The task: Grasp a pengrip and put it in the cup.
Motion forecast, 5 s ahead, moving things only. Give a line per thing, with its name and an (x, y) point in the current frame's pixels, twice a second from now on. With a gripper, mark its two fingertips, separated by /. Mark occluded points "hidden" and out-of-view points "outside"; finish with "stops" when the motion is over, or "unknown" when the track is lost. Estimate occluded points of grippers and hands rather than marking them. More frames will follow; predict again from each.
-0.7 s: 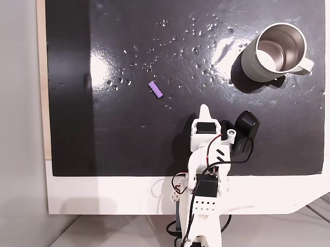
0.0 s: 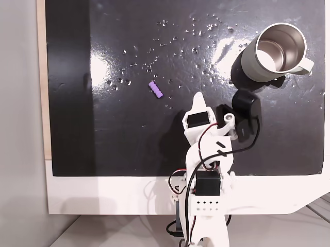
purple pen grip: (156, 90) (156, 90) hidden hidden hidden hidden hidden hidden hidden hidden (267, 52)
gripper: (201, 95)/(201, 95) (181, 69)/(181, 69) (170, 78)/(170, 78) (162, 87)/(146, 90) (165, 85)/(148, 89) (166, 88)/(158, 89) (165, 86)/(164, 86) (181, 53)/(180, 53) (257, 38)/(257, 37) (293, 48)/(293, 47) (293, 50)/(287, 39)

